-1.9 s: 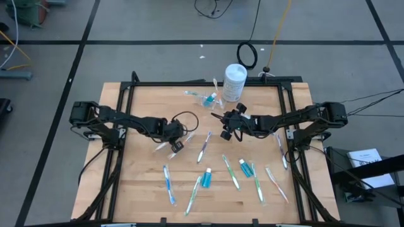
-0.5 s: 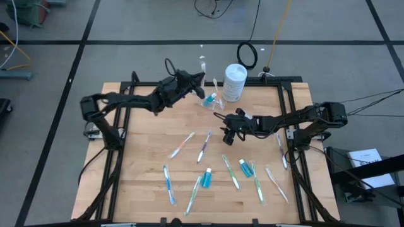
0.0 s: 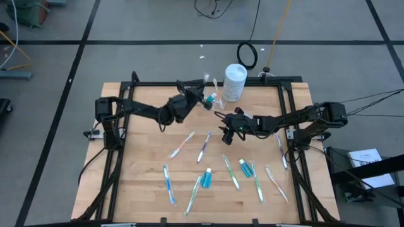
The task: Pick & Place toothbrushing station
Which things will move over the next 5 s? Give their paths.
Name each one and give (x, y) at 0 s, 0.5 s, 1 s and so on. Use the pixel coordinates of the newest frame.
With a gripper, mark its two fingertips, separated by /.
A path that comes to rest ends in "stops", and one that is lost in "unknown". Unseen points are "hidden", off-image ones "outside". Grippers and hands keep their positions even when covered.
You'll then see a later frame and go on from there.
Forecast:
robot's left gripper: (205, 82)/(205, 82) (203, 79)/(203, 79) (206, 80)/(206, 80) (207, 82)/(207, 83) (204, 85)/(205, 85) (201, 83)/(205, 86) (197, 90)/(203, 96) (205, 136)/(208, 141) (207, 163)/(210, 168) (206, 166)/(211, 173) (206, 168)/(209, 172)
robot's right gripper: (218, 126)/(221, 120) (218, 122)/(221, 117) (217, 119)/(220, 114) (217, 119)/(220, 114) (217, 120)/(220, 115) (218, 121)/(221, 115) (219, 121)/(222, 116) (219, 121)/(222, 116) (220, 133)/(222, 128) (221, 142)/(223, 137) (219, 141)/(221, 136)

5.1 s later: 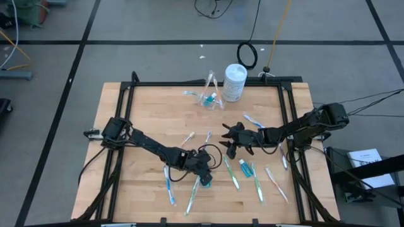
small blue mouthwash bottle: (206, 178) (205, 180) (205, 180) (206, 182) (206, 182) (207, 182) (207, 177) (205, 152) (203, 127) (203, 106) (204, 94)
robot's left gripper: (207, 168)/(209, 172) (206, 165)/(204, 172) (200, 168)/(198, 176) (203, 167)/(200, 175) (205, 171)/(200, 178) (206, 173)/(200, 180) (204, 175)/(201, 178) (204, 161)/(201, 163) (201, 121)/(197, 121) (205, 99)/(202, 100) (204, 87)/(201, 87)

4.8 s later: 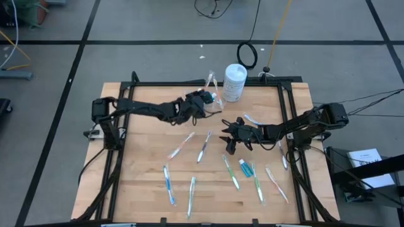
small blue mouthwash bottle: (203, 95) (205, 93) hidden hidden hidden (205, 103) stops
robot's left gripper: (203, 90)/(200, 90) (205, 89)/(201, 88) (206, 94)/(203, 93) (207, 97)/(202, 97) (214, 94)/(207, 95) (207, 88)/(208, 95) (202, 101)/(203, 104) (199, 94)/(199, 94) (202, 99)/(203, 100) stops

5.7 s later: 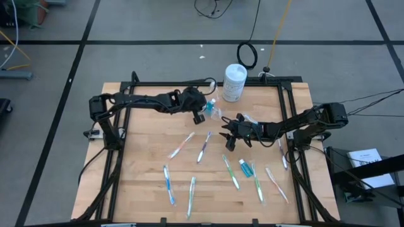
robot's left gripper: (204, 105)/(204, 105) (204, 105)/(204, 105) (202, 100)/(202, 101) (206, 103)/(206, 103) (208, 103)/(208, 103) (213, 96)/(213, 96) (212, 95)/(212, 95) (212, 98)/(212, 98) (210, 102)/(210, 102) (205, 102)/(205, 103) (196, 97)/(196, 97)

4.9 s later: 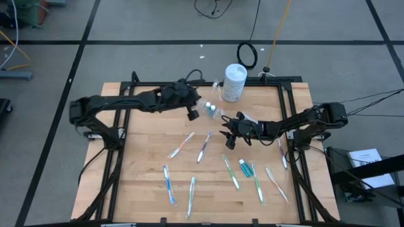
blue toothbrush: (259, 125) (259, 125) (259, 125) (259, 125) (259, 125) (253, 123) (237, 111) (222, 99) (224, 102) (224, 103) (223, 105)
robot's left gripper: (201, 97)/(201, 97) (173, 95)/(174, 97) (174, 109)/(175, 110) (176, 99)/(176, 101) (174, 91)/(175, 92) (172, 93)/(173, 94) (172, 98)/(173, 100) (174, 100)/(174, 102) (175, 95)/(176, 97) stops
robot's right gripper: (219, 131)/(221, 125) (222, 136)/(223, 130) (243, 129)/(247, 124) (248, 120)/(253, 115) (249, 121)/(253, 118) (244, 117)/(245, 117) (230, 92)/(230, 92) (219, 94)/(219, 94) (221, 98)/(221, 97) (228, 100)/(230, 99) (226, 105)/(231, 102)

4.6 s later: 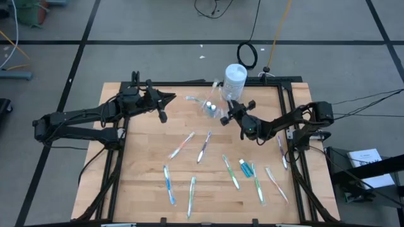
blue toothbrush: (223, 103) (223, 105) (222, 114) stops
blue toothbrush: (169, 185) (169, 185) (169, 185) (169, 185) (169, 185) (169, 185) (171, 185) (174, 179) (187, 147) (204, 112) (215, 98)
robot's left gripper: (175, 94)/(176, 96) (175, 94)/(176, 96) (175, 101)/(176, 103) (178, 121)/(178, 124) (180, 156)/(178, 163) (172, 189)/(167, 194) (173, 192)/(169, 196) (177, 195)/(177, 196) (192, 145)/(192, 146) (204, 114)/(204, 114) (214, 97)/(214, 97)
robot's right gripper: (228, 101)/(230, 100) (225, 107)/(230, 104) (228, 112)/(234, 106) (231, 112)/(237, 106) (231, 112)/(237, 106) (231, 113)/(236, 107) (227, 123)/(231, 116) (226, 124)/(230, 117) (227, 125)/(231, 118) (226, 130)/(229, 123) (227, 130)/(230, 123)

